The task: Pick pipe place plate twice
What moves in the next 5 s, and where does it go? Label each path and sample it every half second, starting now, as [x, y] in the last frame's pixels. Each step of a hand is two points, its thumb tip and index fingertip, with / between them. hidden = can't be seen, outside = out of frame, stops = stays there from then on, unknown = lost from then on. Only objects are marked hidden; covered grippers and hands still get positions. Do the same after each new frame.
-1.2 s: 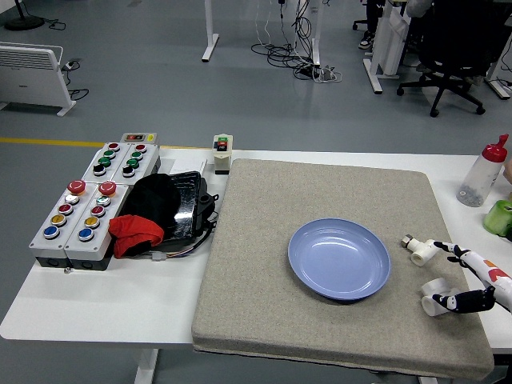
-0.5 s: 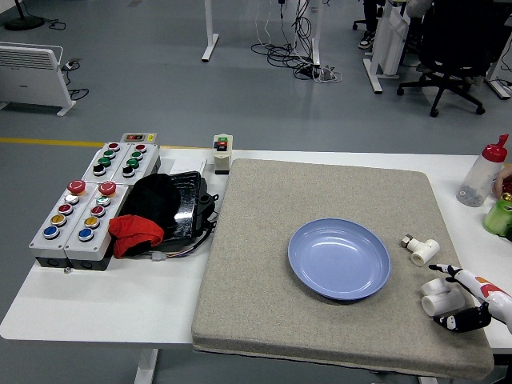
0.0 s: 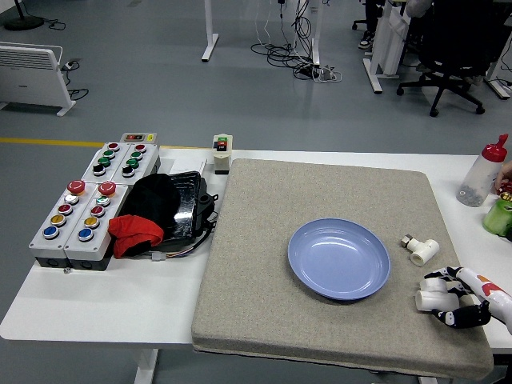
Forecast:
large white pipe tee fitting: [436, 296] [432, 285] [376, 251] [322, 244] [318, 253] [313, 252] stops
white pipe tee with metal threaded end: [421, 250] [421, 250] [421, 250] [421, 250] [421, 250] [421, 250] [421, 250] [421, 250] [421, 248] [414, 240] [380, 241]
black and white five-fingered robot hand: [433, 311]/[425, 277] [427, 299]/[421, 266] [372, 266]/[365, 234] [320, 258]/[311, 228] [325, 255]/[321, 215] [364, 242]/[374, 193] [412, 252]/[426, 209] [413, 263]/[421, 225] [412, 264]/[412, 236] [405, 254]/[405, 228] [375, 252]/[369, 227]
human hand: [498, 186]/[495, 190] [498, 187]/[494, 191] [497, 188]/[494, 191] [498, 182]/[494, 188] [500, 181]/[496, 180] outside outside [509, 182]/[503, 178] [505, 184]/[498, 185] stops

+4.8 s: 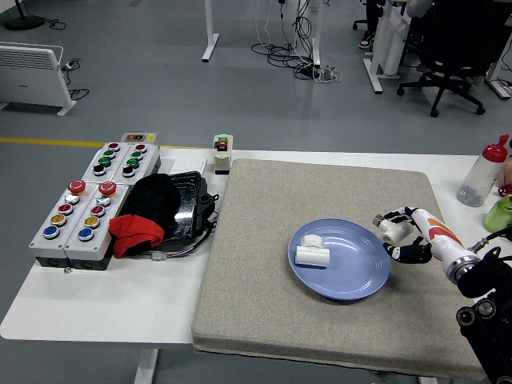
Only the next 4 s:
white pipe tee with metal threaded end: [393, 229] [360, 259] [360, 266] stops
black and white five-fingered robot hand: [385, 245]/[382, 218] [359, 263]/[350, 241] [353, 250]/[358, 202] [406, 200]/[434, 163] [466, 186]/[495, 172] [483, 190]/[505, 182] [489, 192]/[509, 183] [494, 191]/[510, 185] [497, 191]/[510, 186]
human hand: [504, 184]/[498, 186] [508, 183]/[503, 179] [507, 182]/[502, 179] [507, 182]/[500, 179] [506, 182]/[500, 179] [509, 181]/[503, 175] [509, 156]/[504, 146] [404, 142]/[391, 140] [346, 217]/[322, 217]

